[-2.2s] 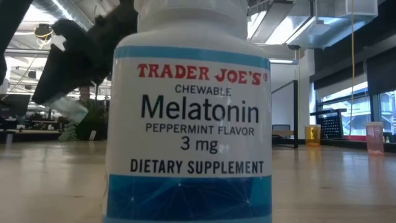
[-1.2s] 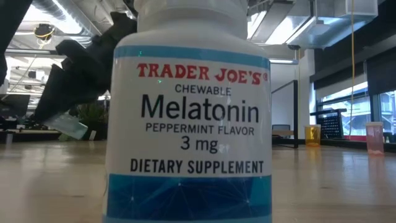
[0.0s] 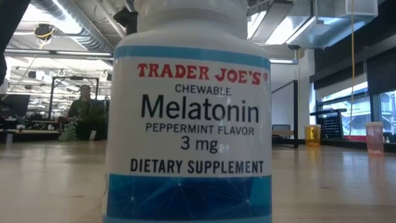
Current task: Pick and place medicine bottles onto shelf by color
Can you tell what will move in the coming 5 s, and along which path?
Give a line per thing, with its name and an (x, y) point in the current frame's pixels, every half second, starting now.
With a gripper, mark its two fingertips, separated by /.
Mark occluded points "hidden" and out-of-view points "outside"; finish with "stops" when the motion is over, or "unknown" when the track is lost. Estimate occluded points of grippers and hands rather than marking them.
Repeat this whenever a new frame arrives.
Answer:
robot's left gripper: (139, 144)/(138, 147) (140, 144)/(139, 147) (145, 144)/(143, 147) (146, 143)/(144, 148) (134, 113)/(133, 116) (99, 76)/(97, 79) (34, 60)/(28, 59) (4, 49)/(1, 48) outside stops
robot's right gripper: outside outside outside outside outside outside outside outside outside (152, 62)/(153, 68) (131, 109)/(135, 110)

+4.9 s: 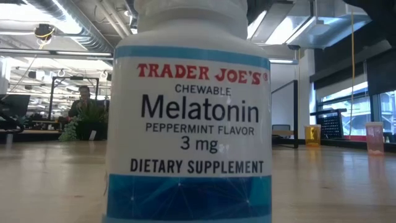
robot's right gripper: (133, 101)/(136, 103) (134, 133)/(139, 131) (138, 136)/(142, 132) (138, 142)/(143, 138) (138, 141)/(140, 138) (138, 141)/(142, 139) (136, 139)/(140, 139) (137, 139)/(142, 139) (139, 139)/(142, 139) (131, 127)/(138, 128) (132, 87)/(143, 94)

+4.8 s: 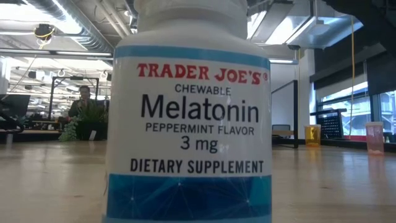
robot's left gripper: outside outside outside outside outside outside outside outside outside outside (8, 40)/(3, 38)
robot's right gripper: (143, 107)/(151, 112) (132, 90)/(142, 95) (137, 123)/(142, 122) (138, 130)/(146, 128) (136, 132)/(144, 130) (138, 139)/(146, 136) (138, 146)/(145, 142) (137, 144)/(141, 143) (132, 133)/(136, 131) (123, 74)/(128, 74) outside/(163, 1)

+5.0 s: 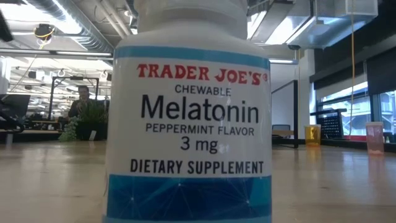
robot's left gripper: (8, 40)/(3, 38) (55, 50)/(57, 53) (67, 52)/(70, 57) (86, 51)/(92, 56) (104, 57)/(114, 63) (116, 56)/(126, 63) (117, 60)/(127, 67) stops
robot's right gripper: outside/(163, 1) (199, 1)/(206, 1) (223, 0)/(234, 0) (236, 37)/(246, 37) (241, 67)/(251, 67) (238, 72)/(247, 73) (231, 81)/(241, 80) (223, 98)/(233, 96) (225, 100)/(234, 97) (226, 99)/(236, 97) (224, 96)/(234, 93)

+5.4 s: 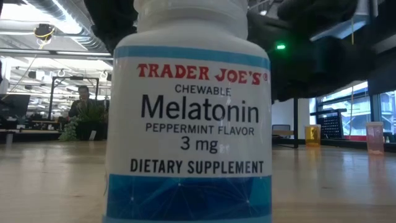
robot's left gripper: (126, 63)/(132, 71) (135, 65)/(138, 74) (137, 65)/(141, 74) (140, 66)/(145, 73) (142, 66)/(147, 73) (144, 66)/(150, 73) (146, 66)/(152, 72) stops
robot's right gripper: (226, 88)/(237, 84) (230, 83)/(240, 79) (231, 80)/(242, 79) (226, 92)/(238, 92) (225, 94)/(237, 95) (223, 98)/(235, 99) (222, 107)/(234, 108) (220, 107)/(235, 109) (220, 107)/(238, 108) (222, 107)/(240, 108) (223, 107)/(241, 107)

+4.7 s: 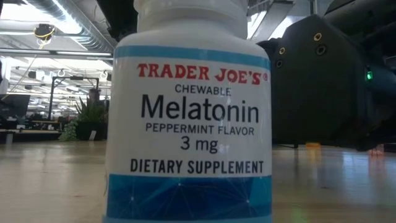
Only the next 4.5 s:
robot's left gripper: (147, 66)/(153, 72) (147, 66)/(153, 72) (147, 66)/(153, 72) (148, 66)/(154, 72) (148, 66)/(155, 72) (148, 67)/(155, 72) (136, 70)/(138, 76) (116, 16)/(109, 7) (123, 23)/(116, 9) (127, 27)/(121, 14)
robot's right gripper: (222, 107)/(241, 107) (221, 102)/(240, 101) (219, 66)/(238, 64) (246, 50)/(262, 47) (241, 39)/(250, 41) (258, 29)/(259, 34) outside/(257, 4) outside/(254, 4) outside/(254, 7) (245, 19)/(239, 26)

